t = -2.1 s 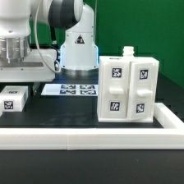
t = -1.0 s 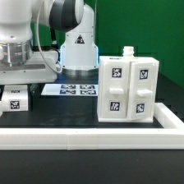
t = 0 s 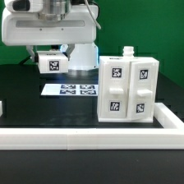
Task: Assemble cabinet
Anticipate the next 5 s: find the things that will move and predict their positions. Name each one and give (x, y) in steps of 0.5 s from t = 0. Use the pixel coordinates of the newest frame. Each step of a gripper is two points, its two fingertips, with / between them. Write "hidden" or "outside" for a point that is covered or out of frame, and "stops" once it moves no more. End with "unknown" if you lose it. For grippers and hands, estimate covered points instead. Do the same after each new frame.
white rectangular cabinet top: (52, 61) (55, 58) (78, 42) (106, 28) (104, 29) (117, 35) (127, 40) (132, 40) (131, 43) (130, 46) (130, 46)
gripper: (37, 62)/(61, 61) (38, 62)/(62, 60) (58, 44)/(83, 43) (90, 26)/(117, 27) (87, 30)/(113, 31) (103, 35)/(128, 37) (110, 38)/(135, 40) (116, 40)/(142, 41) (114, 42)/(139, 43) (113, 46)/(138, 48) (113, 46)/(139, 48)

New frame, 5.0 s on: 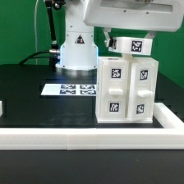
white rectangular cabinet top: (130, 46) (130, 46) (130, 46) (130, 46) (130, 46) (130, 46) (129, 46) (126, 46) (127, 46) (130, 46) (131, 47)
gripper: (113, 46)/(139, 48) (106, 36)/(142, 37) (111, 32)/(147, 32) (110, 34)/(147, 34) (109, 41)/(145, 42) (114, 43)/(139, 43) (114, 43)/(139, 43) (114, 42)/(141, 44) (119, 42)/(142, 44) (127, 43)/(142, 45) (131, 43)/(140, 45)

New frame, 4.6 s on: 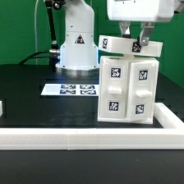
gripper: (128, 43)/(141, 45) (131, 42)/(140, 45) (131, 30)/(148, 29) (128, 32)/(154, 32) (123, 34)/(161, 32) (123, 35)/(161, 34) (129, 36)/(156, 35) (134, 37)/(146, 34) (136, 39)/(134, 35) (130, 47)/(125, 43) (128, 46)/(126, 43)

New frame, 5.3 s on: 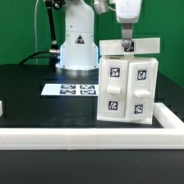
gripper: (126, 46)/(127, 43) (120, 46)/(132, 44) (116, 45)/(138, 44) (115, 45)/(140, 45) (116, 46)/(141, 46) (121, 46)/(142, 46) (125, 46)/(141, 46) (126, 46)/(143, 46) (127, 36)/(147, 32) (124, 37)/(152, 34) (122, 37)/(160, 34)

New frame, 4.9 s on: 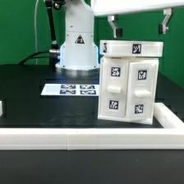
gripper: (122, 37)/(158, 34) (122, 35)/(162, 34) (121, 34)/(156, 33) (129, 36)/(150, 36) (134, 39)/(141, 39) (143, 39)/(131, 37) (141, 46)/(124, 43) (138, 48)/(124, 45) (136, 48)/(125, 45) (131, 48)/(128, 45) (128, 47)/(136, 46)

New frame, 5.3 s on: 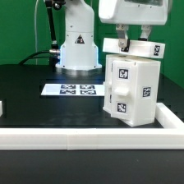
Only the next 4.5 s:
white rectangular cabinet top: (134, 48) (135, 48) (138, 48) (140, 48) (142, 48) (143, 49) stops
white cabinet body with doors: (131, 88) (131, 88) (133, 88) (136, 88) (137, 88) stops
gripper: (126, 47)/(142, 46) (123, 46)/(145, 47) (124, 45)/(150, 47) (131, 44)/(156, 46) (133, 45)/(155, 47) (136, 46)/(153, 48) (136, 43)/(157, 45) (138, 34)/(160, 34) (135, 33)/(169, 34) (133, 32)/(172, 33)

